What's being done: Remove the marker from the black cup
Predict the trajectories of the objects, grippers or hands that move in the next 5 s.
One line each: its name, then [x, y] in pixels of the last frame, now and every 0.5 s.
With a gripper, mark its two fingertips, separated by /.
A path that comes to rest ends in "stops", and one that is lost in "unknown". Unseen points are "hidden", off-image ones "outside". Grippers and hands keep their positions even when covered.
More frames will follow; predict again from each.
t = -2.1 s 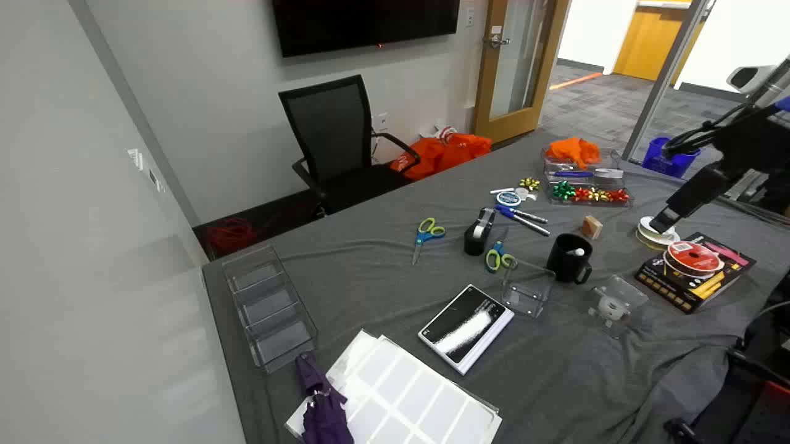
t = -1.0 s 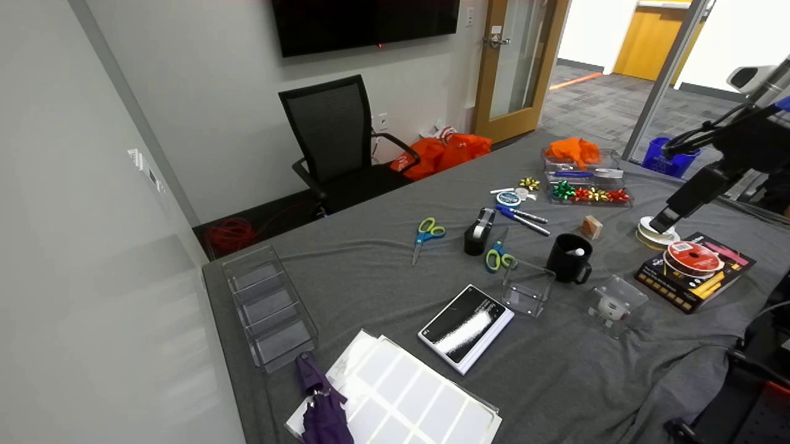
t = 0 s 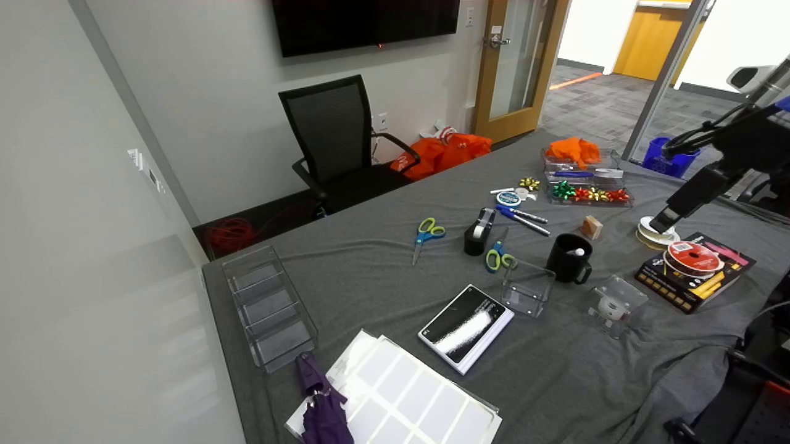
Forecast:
gripper: [679, 210]/[658, 225] [679, 210]/[658, 225] [679, 210]/[658, 225] [679, 210]/[658, 225] [679, 210]/[658, 225] [679, 210]/[658, 225] [674, 206]/[640, 212] [656, 221]/[613, 222] [628, 221]/[582, 216] [624, 221]/[579, 215] [620, 238]/[574, 229]

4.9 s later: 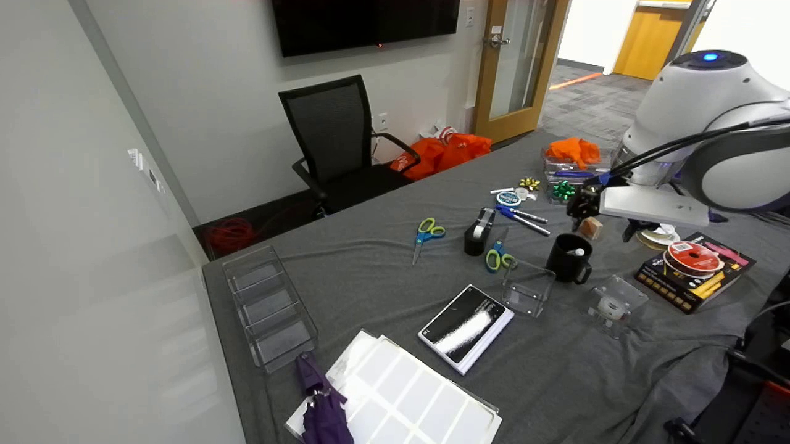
white marker with purple cap: [569, 257] [569, 257] [569, 257] hidden hidden hidden [580, 257] [589, 251] [597, 245] [609, 236] [608, 231]
gripper: [621, 235]/[576, 227] [609, 250]/[566, 239] [601, 253]/[560, 242] [594, 255]/[569, 249] [582, 252]/[573, 250] [580, 250]/[571, 248] [591, 252]/[582, 250] [602, 248]/[593, 247] [607, 244]/[597, 242] [623, 229]/[613, 227] [631, 222]/[621, 220]

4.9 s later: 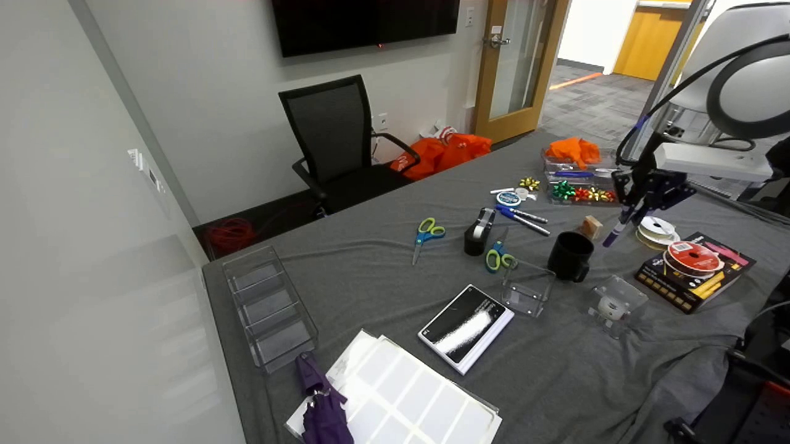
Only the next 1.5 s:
white marker with purple cap: [618, 228] [580, 239] [550, 251] [531, 259]
gripper: [633, 221]/[623, 219] [598, 230]/[588, 228] [548, 241]/[538, 237] [538, 260]/[528, 257]

